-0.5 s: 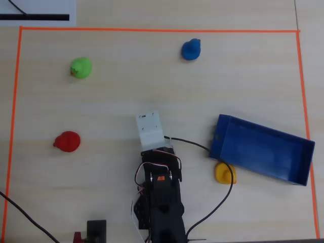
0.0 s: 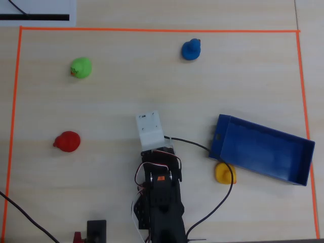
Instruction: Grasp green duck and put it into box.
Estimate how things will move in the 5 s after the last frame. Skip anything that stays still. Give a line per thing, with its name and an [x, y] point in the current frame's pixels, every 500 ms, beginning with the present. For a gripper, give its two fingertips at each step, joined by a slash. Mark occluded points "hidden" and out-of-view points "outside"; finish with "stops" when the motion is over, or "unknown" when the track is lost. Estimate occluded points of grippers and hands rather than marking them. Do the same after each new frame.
gripper: [158, 149]/[153, 150] [158, 149]/[152, 150] [158, 149]/[155, 150] [158, 149]/[155, 150] [156, 136]/[154, 136] [138, 117]/[136, 118] [112, 92]/[98, 102] [88, 68]/[75, 77] [89, 66]/[76, 75] [86, 61]/[72, 70] [82, 62]/[69, 71]

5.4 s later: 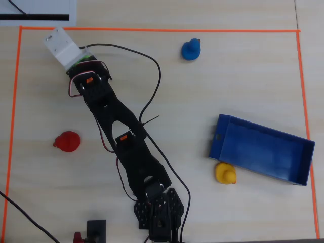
green duck: [82, 65] [114, 62] [173, 79] [245, 119] [262, 137] [276, 152] hidden [265, 151] stops
gripper: [82, 61]/[79, 64] [94, 53]/[90, 55] [172, 65]/[168, 65] [271, 134]/[268, 132] [278, 149]/[275, 146] [276, 149]/[273, 146] [280, 150]/[266, 139] [253, 112]/[253, 112] [169, 137]/[169, 137] [160, 148]/[160, 148] [160, 149]/[159, 149]

